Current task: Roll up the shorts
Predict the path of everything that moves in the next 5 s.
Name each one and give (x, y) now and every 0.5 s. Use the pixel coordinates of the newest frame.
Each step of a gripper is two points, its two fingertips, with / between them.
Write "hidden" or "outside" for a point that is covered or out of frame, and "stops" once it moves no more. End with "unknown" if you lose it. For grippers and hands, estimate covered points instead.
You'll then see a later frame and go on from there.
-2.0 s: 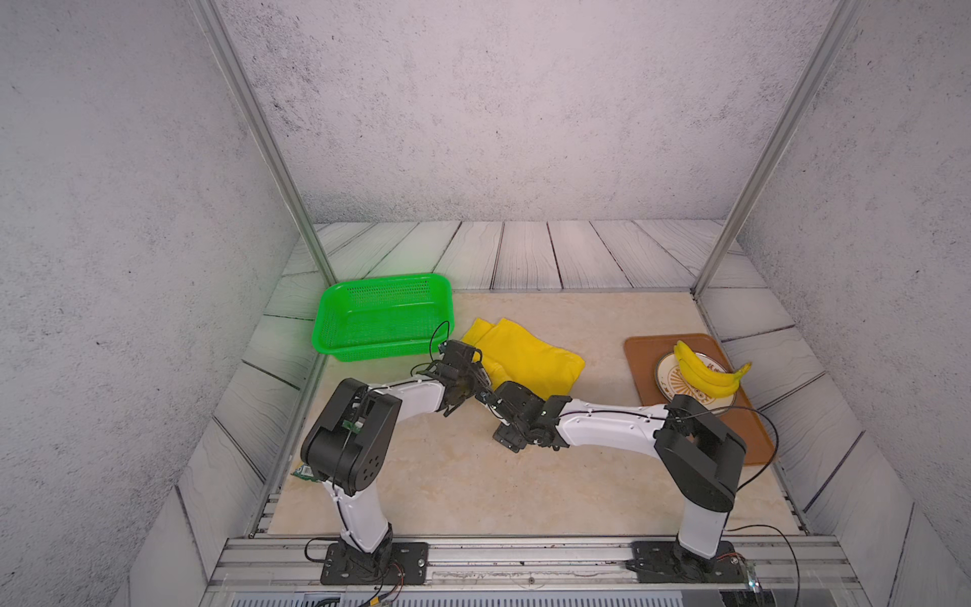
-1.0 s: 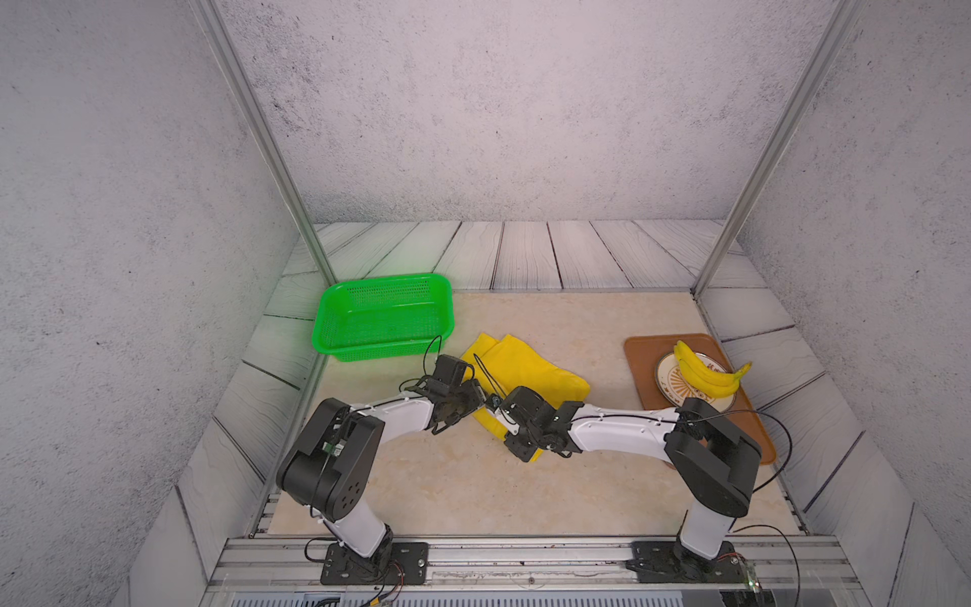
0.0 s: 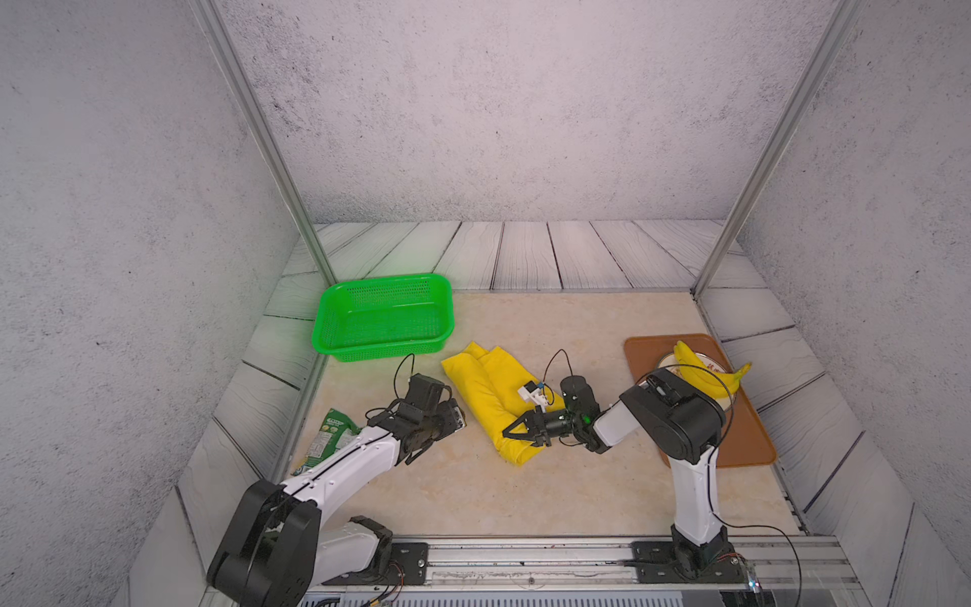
yellow shorts: (502, 399) (512, 393) (517, 387) (524, 384) (528, 384) (528, 384) (528, 384) (526, 384) (510, 386) (496, 388) (498, 388)
robot's left gripper: (439, 427)/(463, 414) (463, 398)/(486, 388) (480, 384)/(503, 375) (486, 375)/(509, 368) (493, 381)/(516, 374) (494, 384)/(515, 376) (495, 384)/(516, 377) (494, 385)/(515, 377) (461, 381)/(483, 368) (459, 397)/(482, 384) (474, 390)/(495, 381)
robot's right gripper: (504, 433)/(506, 436) (514, 421)/(515, 425) (520, 413)/(522, 418) (522, 412)/(524, 417) (530, 412)/(537, 422) (541, 417)/(564, 411) (517, 422)/(541, 405) (515, 415)/(531, 403) (504, 420)/(510, 417) stops

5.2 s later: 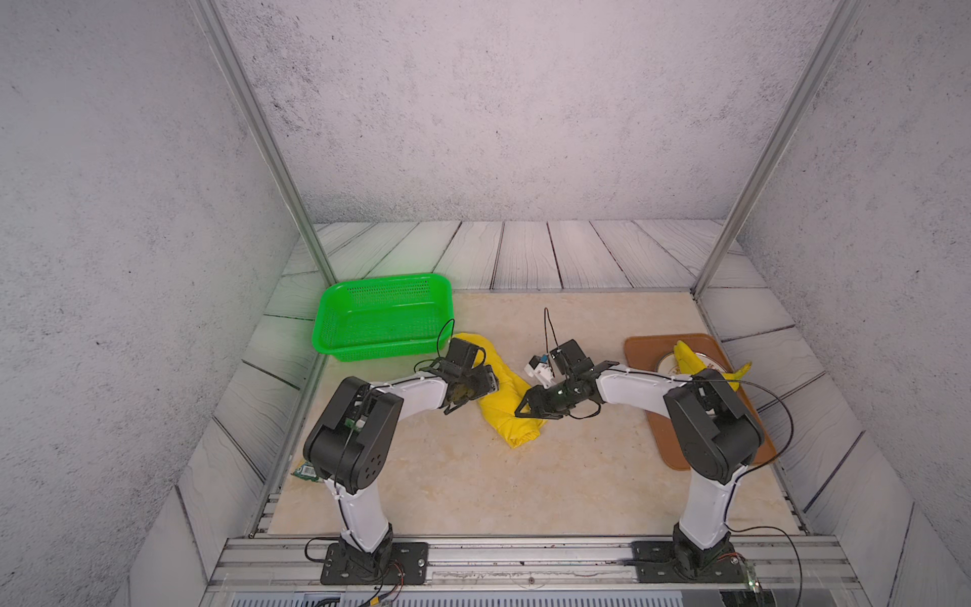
robot's left gripper: (475, 391)/(497, 382) (477, 392)/(498, 383) (478, 392)/(499, 383) (477, 392)/(496, 381) (465, 384)/(485, 370) (478, 391)/(500, 378) (493, 387)/(500, 384) (492, 397)/(496, 395) (489, 410)/(493, 408) stops
robot's right gripper: (516, 414)/(529, 415) (522, 426)/(542, 415) (496, 430)/(516, 411) (500, 424)/(513, 412) (503, 413)/(508, 411) (505, 411)/(509, 411) (504, 413)/(513, 413) (522, 406)/(538, 407) (513, 392)/(528, 399) (498, 396)/(507, 404) (500, 401)/(501, 403)

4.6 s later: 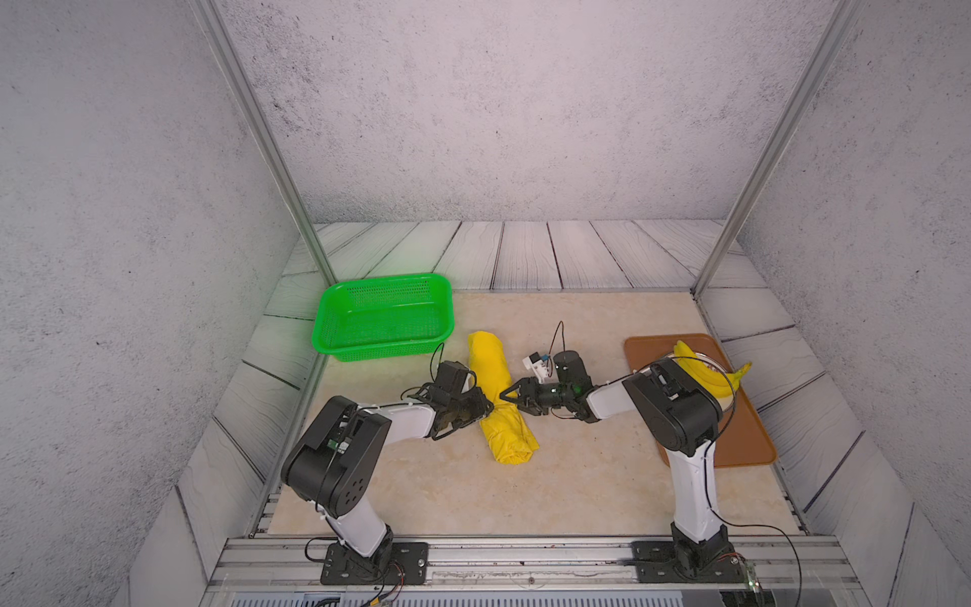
yellow shorts: (499, 398) (497, 401) (498, 399) (500, 395) (497, 389) (482, 365) (450, 315) (411, 272) (396, 282) (386, 305) (378, 323)
robot's left gripper: (489, 410)/(493, 408) (473, 418)/(490, 410) (459, 410)/(485, 395) (488, 396)/(499, 386) (496, 386)/(499, 383) (486, 365)/(491, 363) (438, 299)/(442, 296) (402, 257)/(404, 253) (385, 296)/(387, 292) (376, 322)/(379, 310) (366, 329)/(372, 298)
robot's right gripper: (499, 397)/(506, 404) (500, 401)/(501, 402) (502, 400)/(503, 401) (504, 397)/(504, 398) (507, 395)/(512, 401) (526, 395)/(533, 398) (533, 406)/(541, 409) (536, 414)/(546, 417) (536, 412)/(545, 415) stops

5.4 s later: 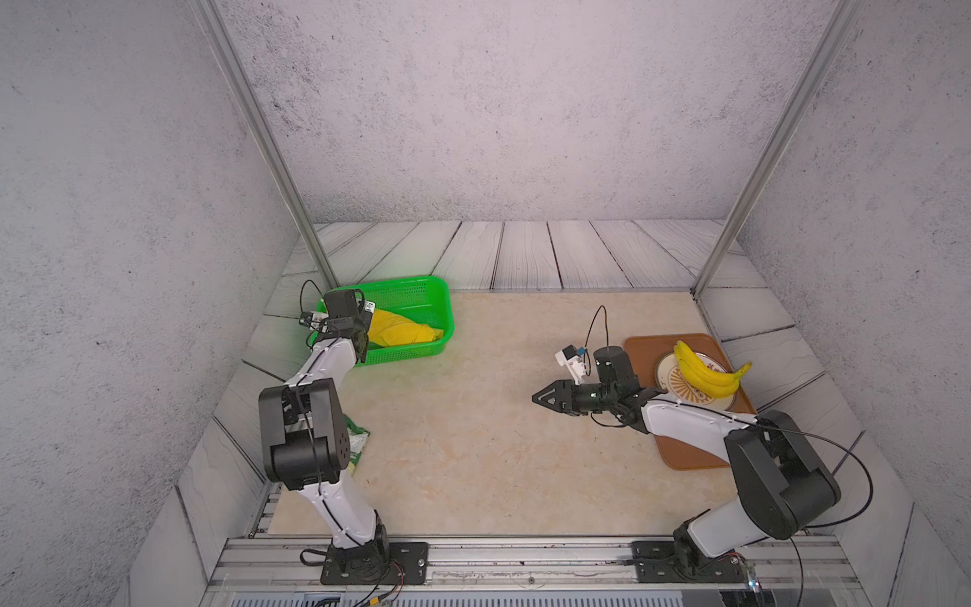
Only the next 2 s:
robot's left gripper: (354, 339)/(362, 305) (372, 327)/(394, 297) (369, 366)/(407, 352) (354, 386)/(389, 377) (360, 380)/(397, 372)
robot's right gripper: (533, 398)/(542, 401) (533, 376)/(559, 381) (587, 350)/(627, 351) (649, 374)/(692, 381) (642, 372)/(682, 378)

